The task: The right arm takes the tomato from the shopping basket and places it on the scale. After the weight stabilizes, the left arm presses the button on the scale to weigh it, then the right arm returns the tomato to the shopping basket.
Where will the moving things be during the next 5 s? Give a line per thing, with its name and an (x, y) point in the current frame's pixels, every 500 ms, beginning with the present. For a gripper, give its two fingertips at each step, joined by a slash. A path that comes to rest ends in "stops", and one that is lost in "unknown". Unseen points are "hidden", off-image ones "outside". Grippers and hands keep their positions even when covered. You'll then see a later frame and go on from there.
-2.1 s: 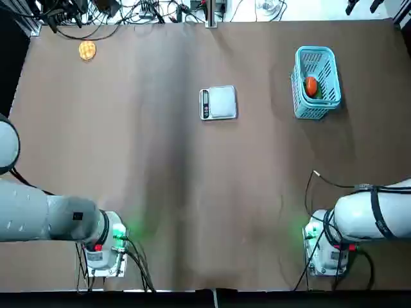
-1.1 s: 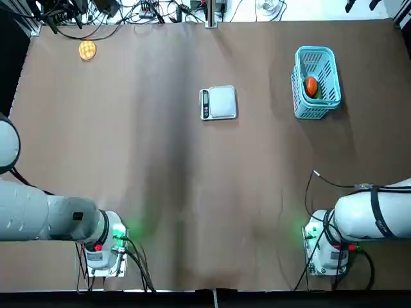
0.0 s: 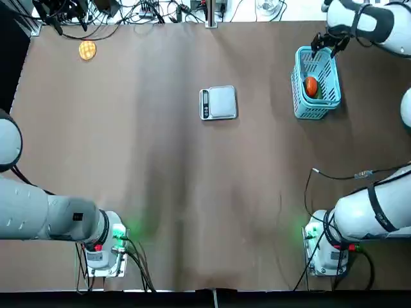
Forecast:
orange-red tomato: (311, 86) (311, 86) (311, 86) (311, 86) (311, 87) (318, 69) (307, 56) (251, 70) (227, 84) (222, 87) (223, 91)
left gripper: (61, 35)/(85, 30) (62, 35)/(86, 31) (63, 36)/(87, 31) (64, 36)/(88, 32) (64, 36)/(88, 32) (64, 36)/(88, 32) (64, 36)/(88, 32) (64, 36)/(88, 32) (64, 37)/(88, 34) (66, 39)/(90, 37) (70, 40)/(92, 40)
right gripper: (313, 57)/(331, 57) (309, 66)/(327, 67) (305, 75)/(322, 77) (304, 83)/(319, 85) (305, 84)/(319, 87) (312, 68)/(326, 69) (301, 54)/(316, 52) (246, 67)/(259, 69) (222, 80)/(235, 84) (218, 84)/(231, 88) (219, 88)/(231, 91)

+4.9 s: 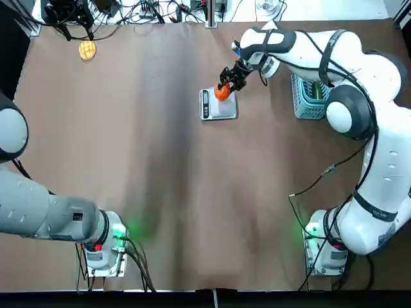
orange-red tomato: (222, 91) (224, 90) (228, 88) (231, 88) stops
left gripper: (69, 40)/(92, 40) (73, 38)/(92, 42) (85, 40)/(101, 48) (102, 41)/(112, 53) (110, 46)/(116, 56) (112, 48)/(117, 56) (113, 49)/(119, 56) (129, 55)/(133, 62) (150, 63)/(154, 69) (167, 72)/(171, 78) (183, 85)/(186, 89)
right gripper: (218, 88)/(231, 92) (221, 86)/(233, 90) (224, 84)/(237, 88) (227, 83)/(240, 88) (245, 64)/(258, 69) (288, 35)/(304, 33) (319, 35)/(340, 32) (337, 12)/(361, 11) (343, 10)/(367, 9) stops

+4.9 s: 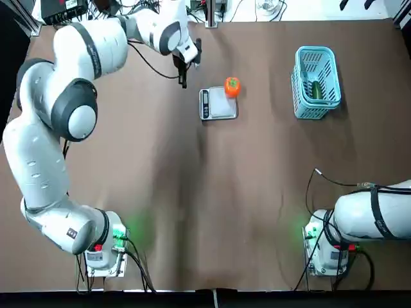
left gripper: (181, 83)/(185, 88) (192, 94)/(196, 98) (197, 101)/(200, 103) (200, 103)/(202, 104) (203, 107)/(205, 108) (205, 114)/(207, 115) (205, 117)/(207, 117) (205, 117)/(207, 118) (205, 117)/(207, 118) (205, 117)/(207, 118) (203, 109)/(205, 110)

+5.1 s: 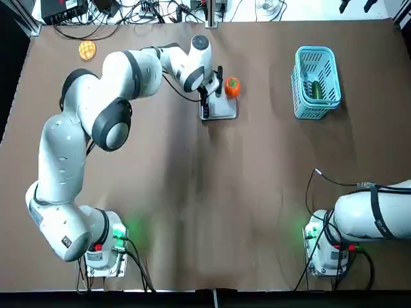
left gripper: (202, 107)/(205, 107) (193, 84)/(196, 85) (175, 59)/(177, 60) (156, 53)/(159, 56) (142, 51)/(144, 55) (121, 45)/(125, 52) (97, 36)/(109, 46) (84, 33)/(102, 41) (76, 33)/(97, 36) (67, 33)/(92, 32) (66, 34)/(91, 31)
right gripper: (341, 13)/(366, 12) (341, 13)/(366, 12) (341, 13)/(366, 12) (342, 13)/(366, 13) (342, 14)/(366, 13) (342, 14)/(366, 13) (342, 15)/(367, 14) (342, 15)/(367, 14) (342, 15)/(367, 14) (342, 15)/(367, 14) (318, 22)/(339, 25)

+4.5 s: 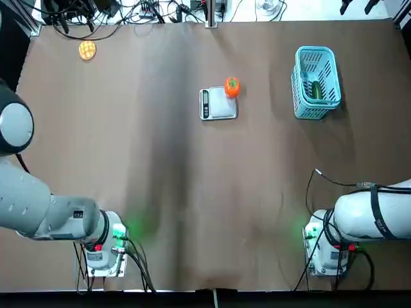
orange-red tomato: (232, 87) (232, 87) (232, 87) (232, 87) (232, 87) (232, 87) (232, 87) (232, 87) (231, 87) (237, 78) (261, 57)
right gripper: (342, 15)/(367, 14) (316, 23)/(338, 26) (291, 30)/(308, 37) (267, 40)/(281, 50) (249, 57)/(258, 68) (238, 69)/(246, 79) (235, 75)/(242, 86) (232, 81)/(239, 92) (231, 82)/(239, 91) (237, 73)/(244, 82) (259, 51)/(270, 57)

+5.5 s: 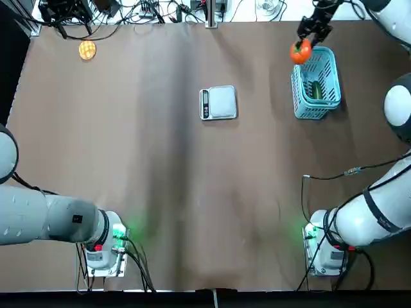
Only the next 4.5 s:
orange-red tomato: (301, 51) (321, 58) (319, 68) (315, 78) (312, 84) (311, 86) stops
right gripper: (297, 46)/(310, 47) (317, 55)/(331, 54) (315, 64)/(328, 64) (311, 74)/(324, 73) (313, 69)/(328, 68) (320, 51)/(339, 49) (328, 34)/(349, 31) (335, 27)/(357, 24) (342, 20)/(365, 18) (348, 15)/(372, 12)

